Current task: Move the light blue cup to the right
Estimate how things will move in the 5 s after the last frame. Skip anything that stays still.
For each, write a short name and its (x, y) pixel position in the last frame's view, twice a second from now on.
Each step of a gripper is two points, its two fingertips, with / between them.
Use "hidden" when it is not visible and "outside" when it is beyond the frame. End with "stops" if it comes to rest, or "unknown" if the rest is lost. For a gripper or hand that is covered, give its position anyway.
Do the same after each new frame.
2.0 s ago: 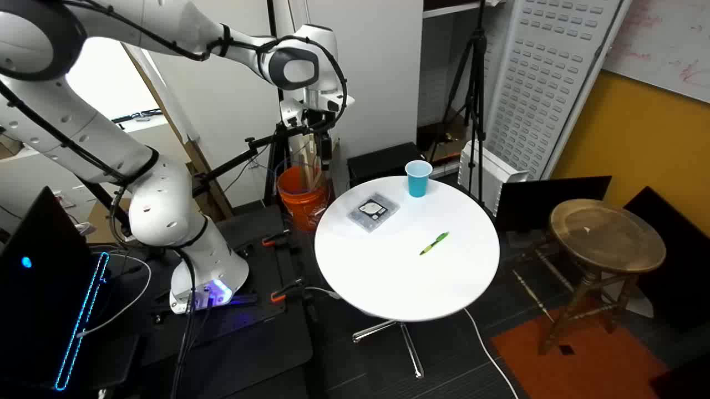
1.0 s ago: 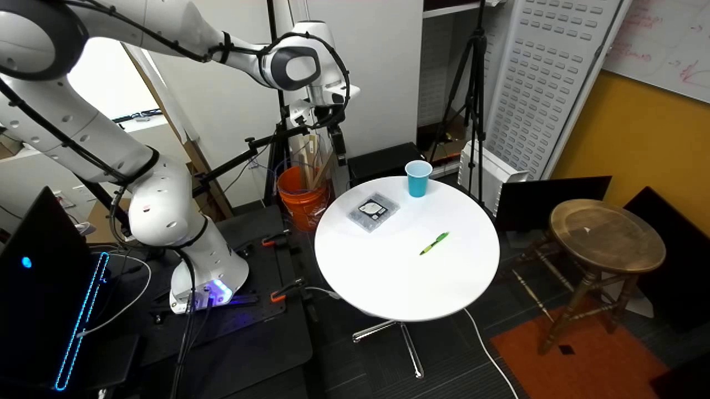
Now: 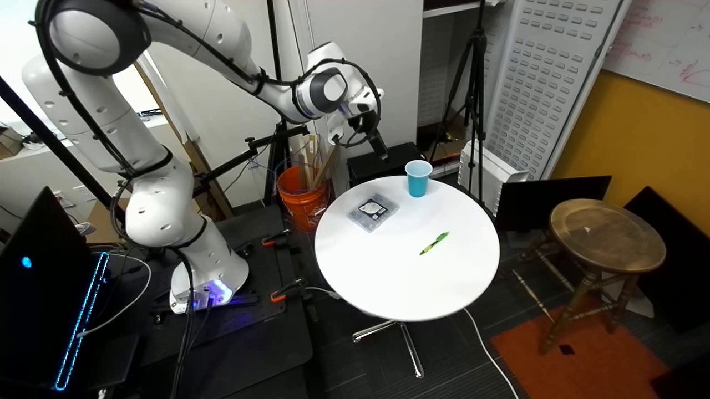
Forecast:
gripper: (389, 162)/(383, 150) (405, 156)/(398, 145) (416, 156)/(407, 143) (419, 168)/(411, 154) (417, 177)/(410, 163) (424, 179)/(418, 164) (429, 185)/(424, 169) (428, 189)/(427, 176) (429, 186)/(428, 182) (429, 181)/(429, 180) (433, 175)/(433, 174)

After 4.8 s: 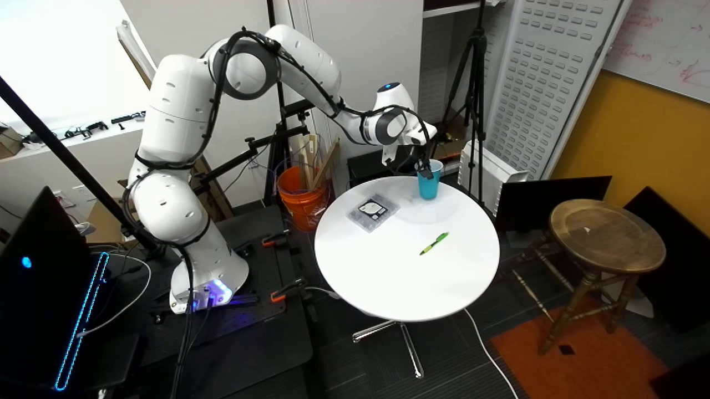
light blue cup: (429, 178) (428, 180) (426, 183) (416, 204) (407, 224) (410, 238) (417, 246) (421, 252) (419, 260) stops
gripper: (432, 178)/(431, 177) (434, 174)/(434, 173) (424, 183)/(424, 182) (408, 200)/(409, 199) (399, 227)/(400, 226) (399, 242)/(400, 241) (408, 249)/(410, 248) (411, 257)/(412, 256) (408, 266)/(414, 263) (399, 267)/(421, 257) (400, 259)/(428, 243)

